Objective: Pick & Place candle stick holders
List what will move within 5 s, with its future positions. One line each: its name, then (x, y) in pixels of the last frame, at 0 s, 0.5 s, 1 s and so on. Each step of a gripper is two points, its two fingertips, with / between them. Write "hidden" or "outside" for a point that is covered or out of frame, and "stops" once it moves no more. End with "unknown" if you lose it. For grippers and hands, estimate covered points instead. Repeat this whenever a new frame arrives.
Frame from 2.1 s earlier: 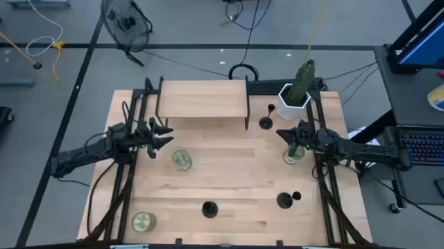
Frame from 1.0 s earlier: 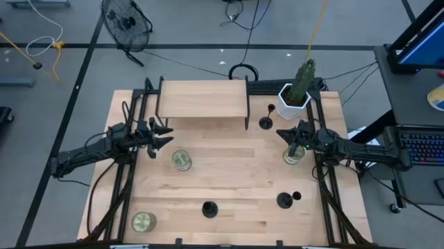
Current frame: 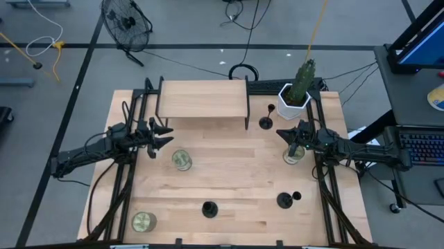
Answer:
robot's left gripper: (174, 130)/(174, 138) (174, 130)/(174, 138) (169, 122)/(167, 128) (160, 117)/(156, 122) (167, 122)/(167, 126) (167, 142)/(173, 144) (167, 154)/(175, 158) (169, 148)/(176, 152) stops

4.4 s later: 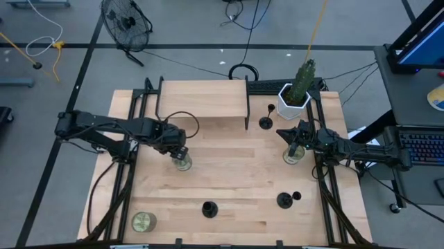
green glass candle jar: (182, 160) (182, 160) (182, 160) (182, 159) (182, 158) (179, 160) (176, 159) (184, 152) (187, 130) (198, 110) (208, 104)
robot's left gripper: (169, 149)/(177, 152) (169, 149)/(177, 153) (171, 151)/(178, 156) (173, 152)/(176, 154) (174, 152)/(174, 152) (171, 154)/(171, 154) (167, 152)/(167, 152) (175, 146)/(175, 146) (176, 122)/(176, 122) (188, 100)/(188, 100) (199, 96)/(199, 96)
robot's right gripper: (277, 132)/(277, 132) (277, 132)/(277, 131) (277, 132)/(277, 132) (277, 132)/(277, 132) (277, 132)/(277, 132) (277, 132)/(277, 132) (277, 132)/(277, 132) (277, 132)/(277, 131) (277, 132)/(277, 131) (277, 131)/(277, 131) (284, 121)/(284, 121)

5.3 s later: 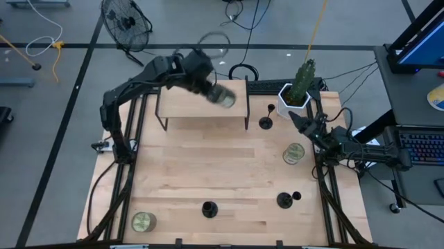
green glass candle jar: (222, 95) (210, 90) (192, 84) (188, 85) (183, 85) (178, 85) (176, 85) (175, 84) (173, 84) (175, 84) (175, 88)
robot's left gripper: (213, 87)/(213, 87) (199, 84)/(199, 84) (182, 77)/(182, 77) (177, 76)/(177, 76) (173, 75)/(173, 75) (170, 79)/(170, 79) (166, 79)/(166, 79) (165, 79)/(165, 79) (165, 78)/(165, 78) (165, 79)/(166, 79) (165, 84)/(165, 85)

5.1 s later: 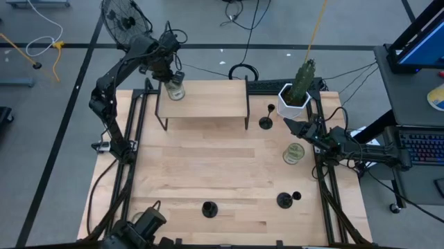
green glass candle jar: (175, 89) (174, 88) (172, 85) (185, 87) (192, 88) stops
robot's left gripper: (165, 84)/(166, 84) (163, 82)/(166, 83) (159, 78)/(164, 79) (163, 75)/(168, 76) (163, 75)/(167, 76) (166, 77)/(170, 78) (177, 78)/(181, 80) (181, 76)/(185, 78) (178, 75)/(185, 78) (181, 79)/(188, 82) (180, 80)/(187, 83)

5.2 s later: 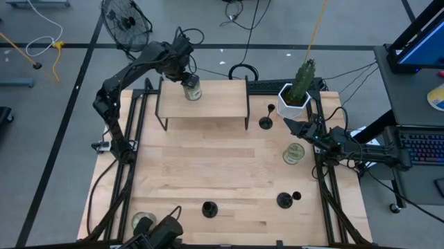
green glass candle jar: (192, 88) (189, 88) (187, 88) (178, 85) (174, 85) stops
robot's left gripper: (180, 80)/(187, 83) (182, 81)/(184, 82) (178, 79)/(178, 80) (166, 77)/(166, 77) (166, 79)/(167, 79) (165, 80)/(166, 80) (165, 79)/(167, 80) (162, 76)/(165, 77) (156, 87)/(159, 89) (164, 118)/(166, 120) (164, 151)/(167, 152)

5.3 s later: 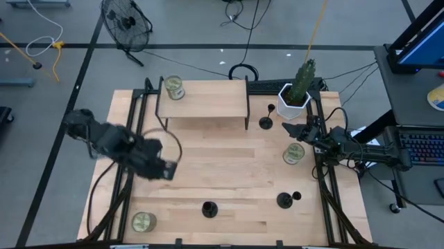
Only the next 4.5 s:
robot's left gripper: (161, 177)/(165, 177) (148, 208)/(152, 208) (139, 220)/(144, 221) (137, 223)/(149, 224) (137, 224)/(149, 223) (142, 217)/(154, 217) (145, 219)/(156, 218) (145, 219)/(152, 219) (148, 219)/(148, 219) (153, 215)/(153, 215)

